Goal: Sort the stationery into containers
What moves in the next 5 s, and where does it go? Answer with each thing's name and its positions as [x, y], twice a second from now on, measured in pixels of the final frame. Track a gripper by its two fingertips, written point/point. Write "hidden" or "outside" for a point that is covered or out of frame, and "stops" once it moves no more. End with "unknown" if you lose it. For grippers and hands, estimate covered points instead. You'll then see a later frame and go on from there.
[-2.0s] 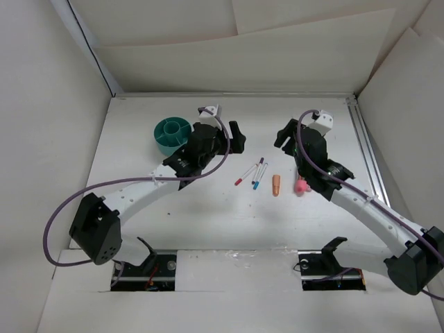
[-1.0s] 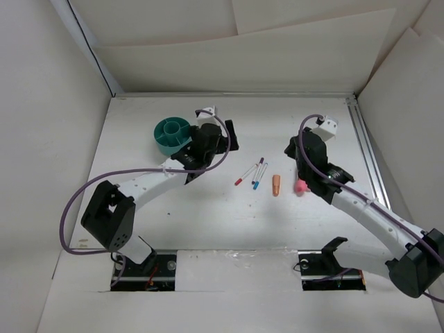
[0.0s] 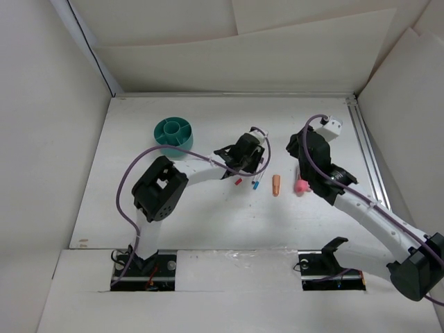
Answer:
red-capped white marker: [246, 174] [246, 174] [246, 174] [246, 174] [244, 173] [216, 124] hidden hidden hidden hidden hidden
robot's left gripper: [249, 162]/[256, 166] [249, 165]/[255, 168] [250, 165]/[255, 168] [253, 164]/[255, 165] [249, 162]/[252, 163] [223, 105]/[226, 105] [174, 100]/[177, 99] [167, 98]/[170, 97] [173, 105]/[176, 104] [178, 107]/[180, 107] [176, 111]/[185, 109]

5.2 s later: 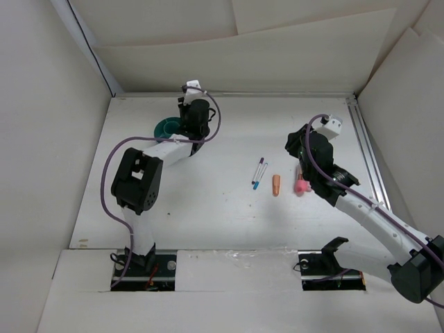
purple-capped white marker: [257, 171] [257, 171] [257, 171] [257, 171] [257, 170] [256, 170] [245, 159] [231, 146] hidden hidden hidden
blue-capped white marker: [260, 176] [260, 176] [260, 176] [260, 176] [260, 176] [265, 177] [271, 179] stops
robot's left gripper: [183, 107]/[188, 106] [250, 128]/[252, 129] [259, 156]/[264, 158] [260, 159]/[264, 161] [262, 159]/[266, 160] [263, 159]/[265, 160] [254, 156]/[256, 156] [206, 108]/[208, 107] [185, 98]/[187, 98] [178, 103]/[181, 102] [175, 104]/[177, 104]
robot's right gripper: [291, 134]/[295, 136] [297, 135]/[297, 135] [302, 133]/[306, 135] [301, 133]/[305, 135] stops

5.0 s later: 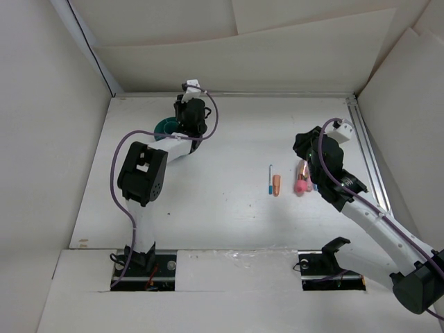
blue-capped white marker: [271, 179] [271, 179] [271, 179] [271, 179] [271, 179] [271, 179] [270, 179] [270, 179] [269, 179] [266, 179] [255, 176]
robot's left gripper: [175, 104]/[177, 104] [176, 110]/[179, 110] [177, 111]/[180, 111] [217, 98]/[219, 98] [267, 160]/[270, 161] [270, 165]/[276, 165] [267, 167]/[273, 168] [265, 164]/[269, 165] [264, 167]/[269, 167] [264, 168]/[267, 168] [257, 166]/[259, 166]
robot's right gripper: [299, 134]/[303, 137] [299, 134]/[303, 136] [298, 134]/[302, 136] [299, 136]/[299, 136] [305, 135]/[308, 137] [308, 134]/[312, 137] stops

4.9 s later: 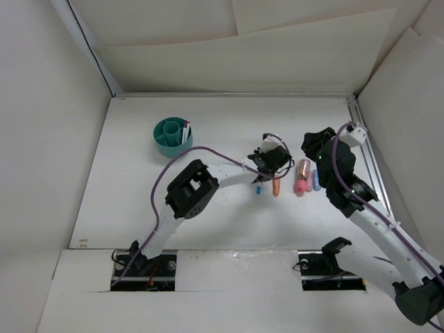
blue-capped white marker: [259, 180] hidden hidden hidden hidden hidden hidden hidden [189, 129] stops
robot's left gripper: [258, 167]/[261, 167] [204, 111]/[207, 110] [169, 95]/[172, 94] [165, 103]/[168, 102] [174, 104]/[176, 104] [174, 110]/[177, 109] [176, 113]/[178, 112] [181, 115]/[186, 114] [188, 108]/[193, 106] [239, 125]/[241, 124] [270, 182]/[277, 183]
robot's right gripper: [308, 133]/[313, 136] [308, 133]/[313, 136] [307, 133]/[312, 136] [307, 134]/[312, 137] [307, 133]/[312, 136] [307, 133]/[312, 136] [307, 133]/[312, 136] [307, 133]/[312, 136] [307, 133]/[312, 136] [311, 137]/[311, 137] [318, 137]/[320, 139]

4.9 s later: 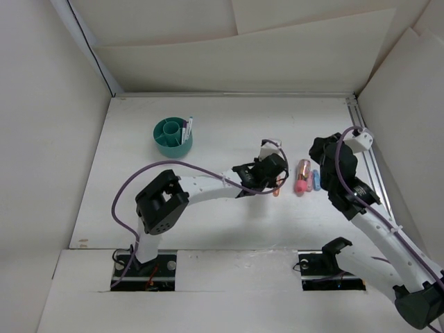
robot's left gripper: [269, 176]/[273, 177] [271, 185]/[280, 187] [272, 179]/[281, 182] [273, 178]/[281, 180] [266, 178]/[272, 179] [198, 130]/[204, 127] [148, 117]/[152, 113] [145, 117]/[149, 114] [146, 116]/[151, 114] [145, 117]/[150, 115] [150, 115]/[154, 113]

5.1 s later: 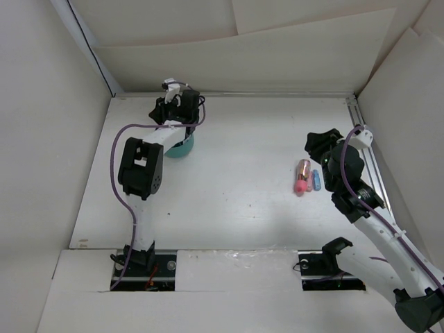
clear tube with pink cap: [302, 176] [302, 176] [302, 176] [302, 176] [302, 176] [302, 176] [302, 176] [302, 176] [302, 176] [299, 175] [284, 173]
robot's left gripper: [150, 115]/[154, 113] [151, 118]/[156, 116] [150, 120]/[155, 118] [154, 119]/[159, 117] [153, 119]/[160, 116] [185, 107]/[187, 106] [275, 167]/[277, 167] [261, 176]/[265, 177] [274, 192]/[281, 195] [275, 192]/[282, 194] [261, 190]/[273, 194]
robot's right gripper: [311, 133]/[317, 137] [310, 133]/[317, 137] [310, 133]/[316, 137] [309, 133]/[316, 137] [310, 133]/[316, 137] [317, 135]/[317, 135] [321, 142]/[328, 148] [309, 161]/[321, 170] [303, 166]/[315, 174] [298, 165]/[308, 171] [277, 163]/[285, 168]

